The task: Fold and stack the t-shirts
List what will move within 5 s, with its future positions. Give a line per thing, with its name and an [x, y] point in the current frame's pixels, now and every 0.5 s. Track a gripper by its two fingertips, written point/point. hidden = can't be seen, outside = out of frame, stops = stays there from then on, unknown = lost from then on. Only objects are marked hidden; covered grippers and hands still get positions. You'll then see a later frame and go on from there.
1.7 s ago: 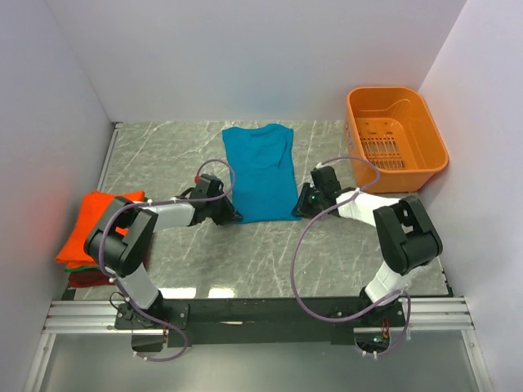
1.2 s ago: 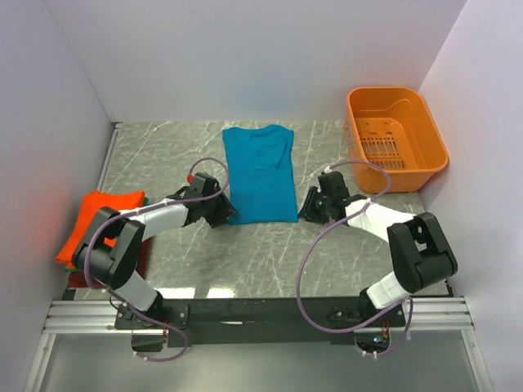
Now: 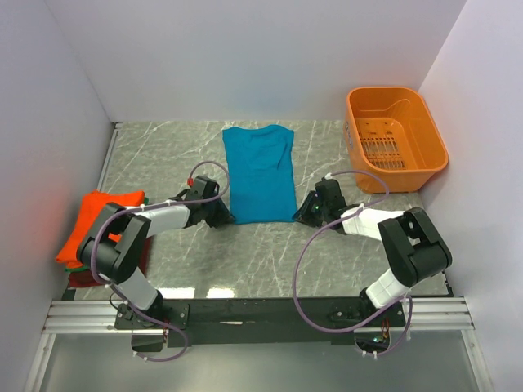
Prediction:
teal t-shirt: [261, 173] [261, 192] [260, 210] [259, 208] [258, 201] [256, 195] [257, 189] [259, 182] stops
robot's left gripper: [232, 221]/[234, 219] [230, 228]/[230, 228] [225, 251]/[225, 251] [222, 243]/[222, 243] [223, 201]/[223, 201] [224, 172]/[224, 172] [228, 158]/[228, 158] [234, 154]/[234, 154] [219, 148]/[229, 137] [244, 163]/[244, 163] [247, 198]/[247, 198]
robot's right gripper: [294, 217]/[296, 219] [298, 225]/[298, 225] [299, 257]/[299, 257] [299, 244]/[299, 244] [297, 208]/[297, 208] [291, 180]/[291, 180] [291, 168]/[291, 168] [297, 163]/[297, 163] [295, 146]/[304, 150] [269, 167]/[277, 169] [271, 199]/[277, 201]

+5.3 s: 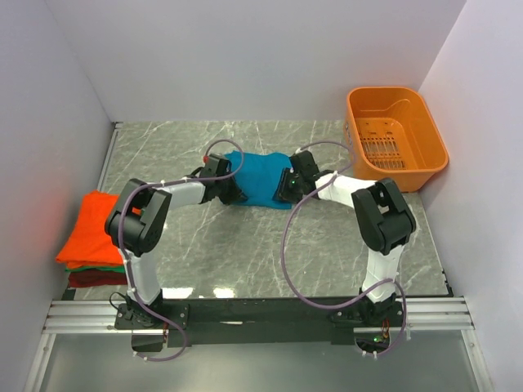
teal t-shirt: [259, 180] [262, 178] [263, 176] [265, 176] [244, 175] [168, 175] [119, 172] [113, 157] [103, 168] [106, 199] [108, 218]
robot's left gripper: [246, 198]/[246, 198] [214, 186]/[226, 176] [223, 186]/[235, 175] [236, 178]/[240, 176] [224, 173]/[224, 173] [150, 160]/[150, 160] [107, 148]/[107, 148] [93, 136]/[93, 136] [74, 141]/[74, 141] [82, 183]/[82, 183] [81, 241]/[90, 207]
robot's right gripper: [275, 198]/[281, 200] [285, 186]/[292, 188] [286, 181]/[293, 183] [286, 171]/[293, 174] [283, 189]/[291, 191] [280, 193]/[288, 194] [275, 196]/[283, 198] [274, 194]/[282, 195] [272, 196]/[280, 197] [270, 199]/[279, 200] [264, 215]/[273, 214]

